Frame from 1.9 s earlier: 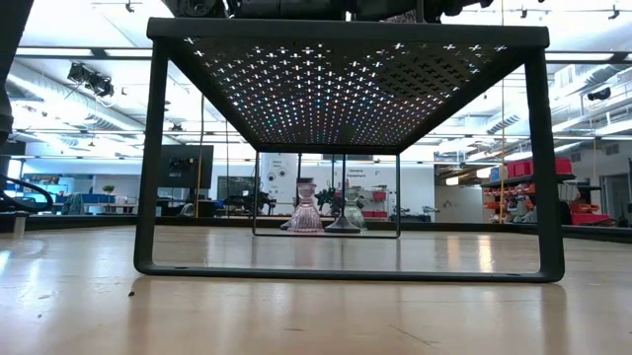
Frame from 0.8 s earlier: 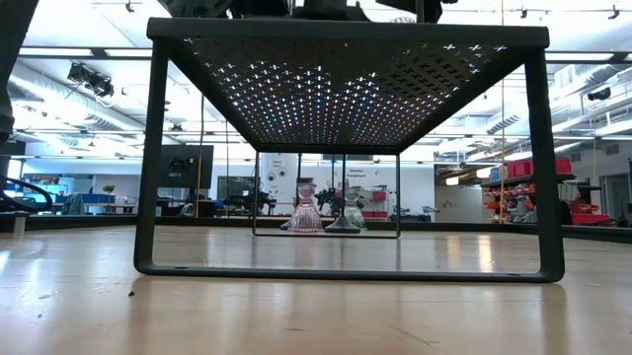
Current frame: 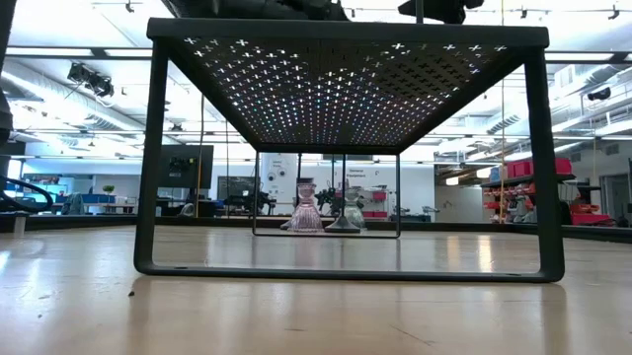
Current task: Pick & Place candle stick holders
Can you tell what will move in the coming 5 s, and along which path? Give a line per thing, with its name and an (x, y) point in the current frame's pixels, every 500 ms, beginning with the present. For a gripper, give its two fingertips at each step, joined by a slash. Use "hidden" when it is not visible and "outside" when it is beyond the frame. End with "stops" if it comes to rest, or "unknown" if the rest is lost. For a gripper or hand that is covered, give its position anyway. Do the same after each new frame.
pink ribbed glass candle holder: (381, 10) (332, 4) (275, 2) (247, 0) (259, 0) (282, 0) (275, 2) stops

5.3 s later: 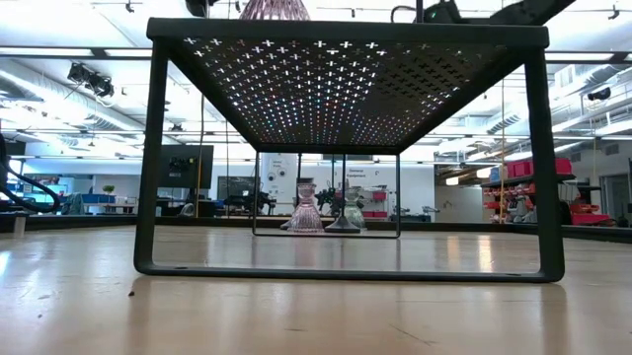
black metal candlestick: (344, 180) (342, 180) (342, 180) (342, 180) (342, 180) (342, 166) (346, 140) (360, 96) (372, 63) (378, 48) (385, 33)
right gripper: (348, 104)/(385, 106) (337, 125)/(362, 128) (334, 138)/(348, 141) (336, 141)/(348, 144) (337, 145)/(347, 147) (339, 132)/(348, 134) (345, 105)/(354, 107) (361, 57)/(372, 58) (371, 28)/(382, 29) outside outside

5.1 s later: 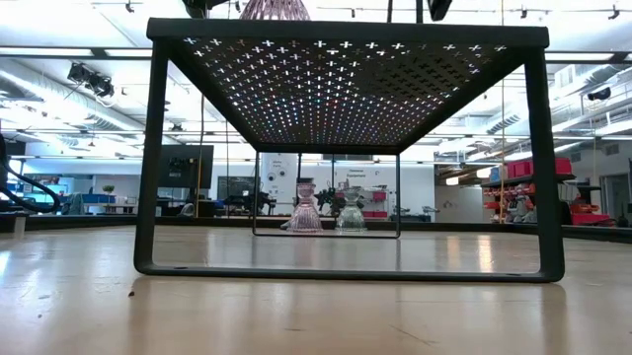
black metal candlestick: (386, 30) (394, 33) (390, 42) (390, 47) stops
left gripper: outside outside outside outside outside outside outside outside outside (222, 44)/(276, 41) (235, 79)/(283, 77)

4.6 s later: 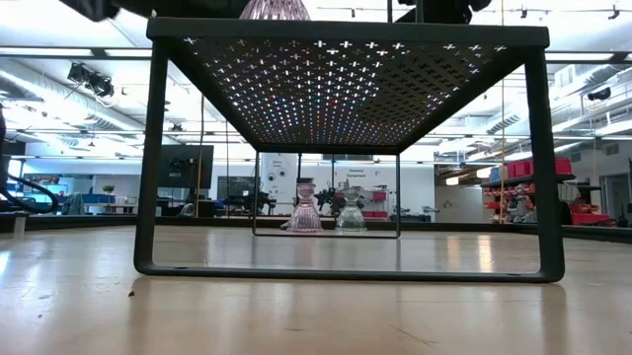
black metal candlestick: (299, 179) (299, 179) (299, 179) (299, 179) (299, 179) (299, 179) (298, 179) (296, 175) (296, 155) (299, 108) (314, 76)
pink ribbed glass candle holder: (306, 209) (306, 209) (306, 209) (306, 209) (306, 209) (306, 209) (306, 209) (306, 209) (308, 209) (321, 209) (321, 209)
left gripper: (222, 44)/(276, 41) (240, 92)/(285, 90) (250, 117)/(292, 115) (262, 133)/(301, 132) (271, 145)/(307, 143) (280, 157)/(309, 155) (293, 166)/(303, 165) (292, 163)/(301, 162) (291, 143)/(300, 142) (293, 94)/(303, 93) (308, 60)/(318, 59)
right gripper: outside outside outside (397, 41)/(444, 43) (393, 51)/(439, 54) (390, 59)/(434, 62) stops

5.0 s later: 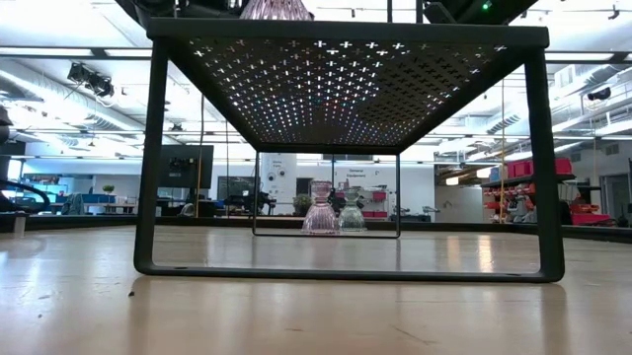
black metal candlestick: (313, 76) (325, 72) (337, 69) (350, 65) (355, 65) (357, 65) (361, 65) (373, 65) (379, 66) stops
left gripper: (307, 60)/(317, 59) (319, 57)/(329, 56) (331, 53)/(341, 52) (343, 49)/(354, 48) (350, 49)/(359, 48) (350, 49)/(360, 48) (354, 49)/(365, 48) (366, 49)/(377, 48) (362, 55)/(386, 52) (342, 64)/(386, 58) (320, 65)/(367, 59)
right gripper: (390, 59)/(434, 62) (390, 59)/(434, 62) (390, 59)/(434, 62) (390, 59)/(434, 62) (390, 59)/(434, 62) (390, 59)/(434, 62) (390, 59)/(434, 62) (390, 59)/(434, 62) (387, 70)/(428, 74) (380, 93)/(414, 99) (363, 136)/(386, 145)

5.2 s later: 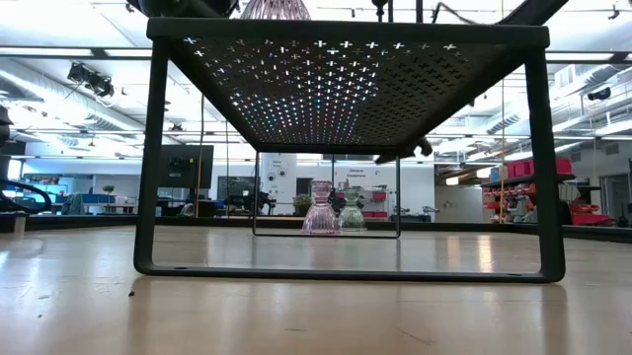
pale green glass candle holder: (351, 210) (351, 210) (349, 210) (342, 210) (341, 209) (345, 189) (346, 113) (334, 51) (324, 23) (325, 8) (318, 8)
left gripper: (316, 65)/(363, 59) (316, 65)/(363, 59) (316, 65)/(363, 59) (316, 65)/(363, 59) (316, 65)/(363, 59) (316, 65)/(363, 59) (314, 61)/(361, 56) (304, 47)/(354, 42) (299, 35)/(349, 31) (301, 24)/(348, 20) (301, 20)/(343, 16)
right gripper: (355, 153)/(375, 163) (349, 171)/(368, 180) (344, 186)/(362, 195) (330, 197)/(349, 204) (330, 198)/(347, 201) (335, 175)/(351, 178) (337, 98)/(354, 102) (326, 37)/(346, 41) (318, 15)/(334, 20) (316, 5)/(338, 14) (310, 3)/(334, 12)

